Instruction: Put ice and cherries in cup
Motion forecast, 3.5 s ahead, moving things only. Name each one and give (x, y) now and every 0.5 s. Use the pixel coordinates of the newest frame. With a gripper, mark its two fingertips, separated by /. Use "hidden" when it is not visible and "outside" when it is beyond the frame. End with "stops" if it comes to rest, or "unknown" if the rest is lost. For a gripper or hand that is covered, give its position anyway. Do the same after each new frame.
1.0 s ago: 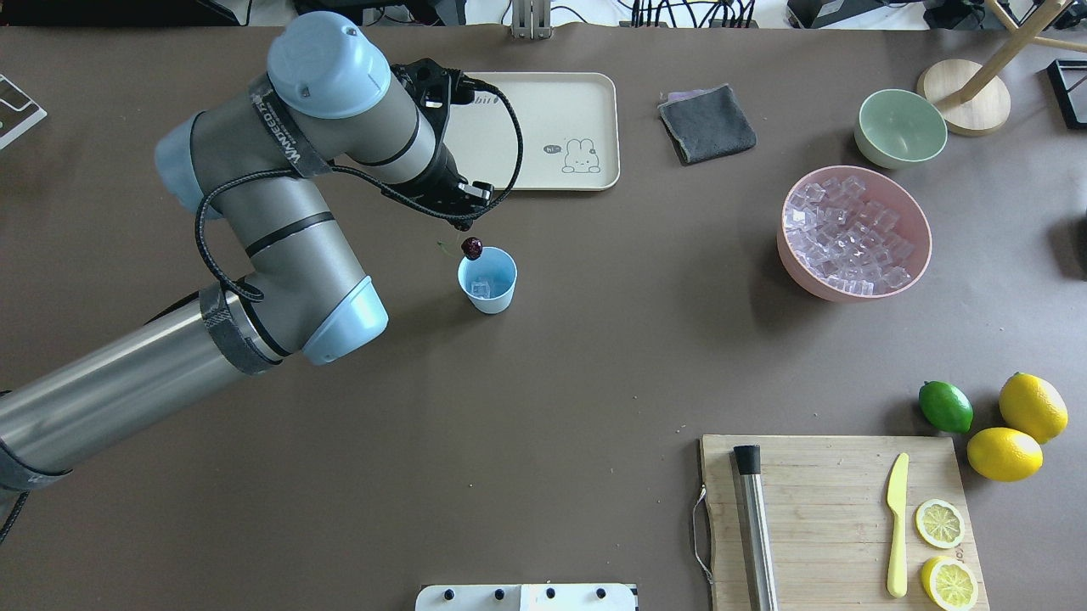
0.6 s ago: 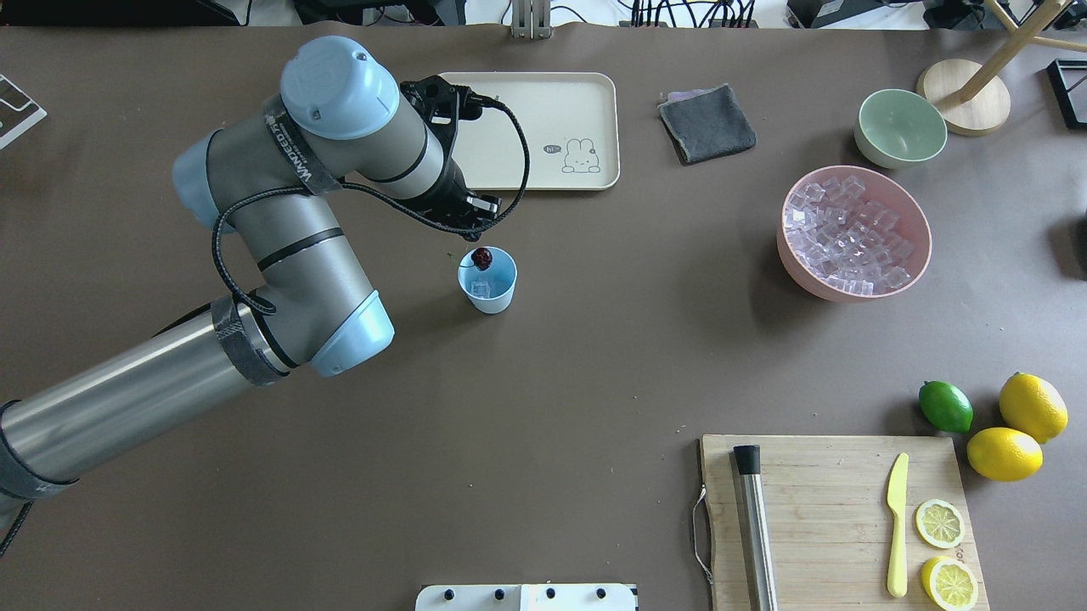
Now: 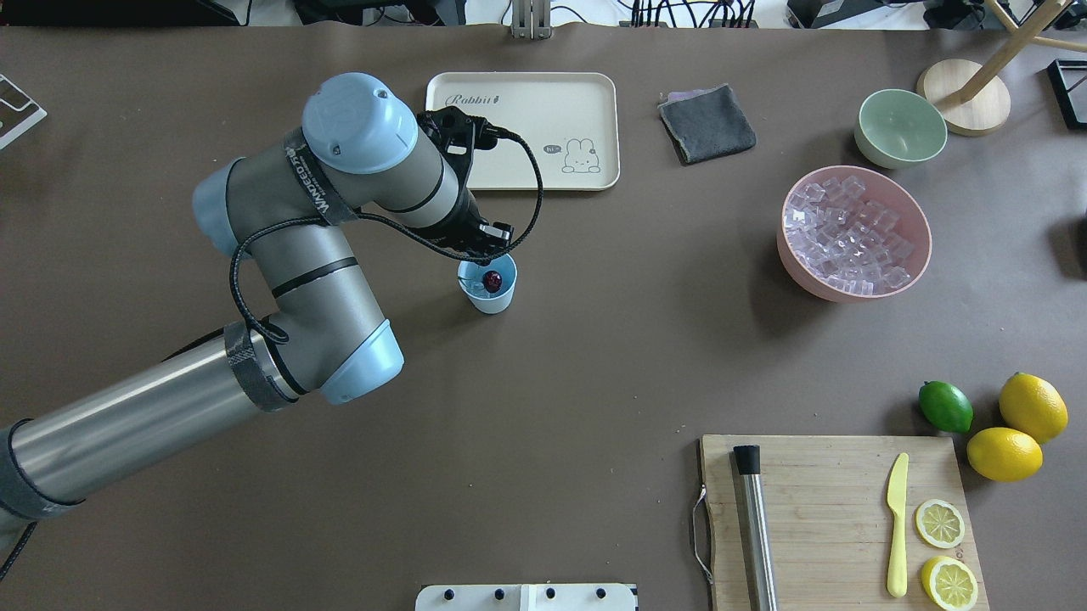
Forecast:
robot's left gripper: (477, 252)/(488, 254) (427, 236)/(478, 246) (191, 161)/(253, 179) outside outside outside outside outside

